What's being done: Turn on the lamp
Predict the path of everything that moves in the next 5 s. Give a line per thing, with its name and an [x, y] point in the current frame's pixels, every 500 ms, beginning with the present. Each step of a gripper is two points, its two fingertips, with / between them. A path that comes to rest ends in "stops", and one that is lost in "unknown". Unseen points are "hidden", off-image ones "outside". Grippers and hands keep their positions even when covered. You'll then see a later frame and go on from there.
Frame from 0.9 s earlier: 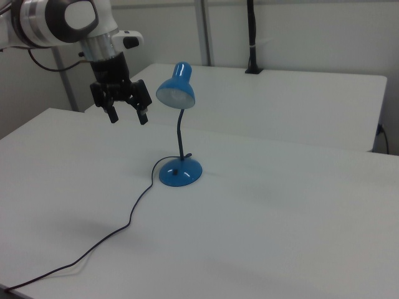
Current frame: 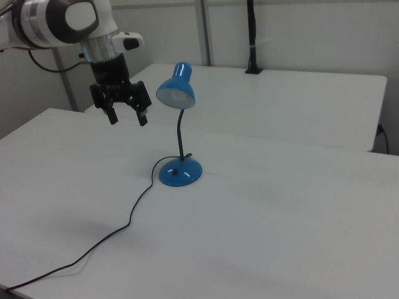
gripper: [143, 124]/[117, 123] [139, 128]/[123, 127] [132, 131]/[132, 131] [139, 135]/[139, 135] [158, 154]/[158, 154] [168, 161]/[168, 161] [172, 165]/[172, 165] [175, 169]/[174, 169] [175, 169]/[175, 169] [172, 159]/[172, 159] [150, 145]/[150, 145]

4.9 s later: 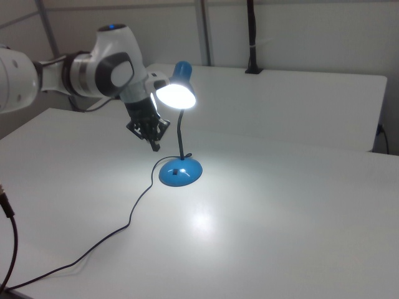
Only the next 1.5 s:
gripper: [158, 150]/[158, 150] [135, 136]/[134, 136] [126, 126]/[124, 126] [136, 129]/[116, 127]

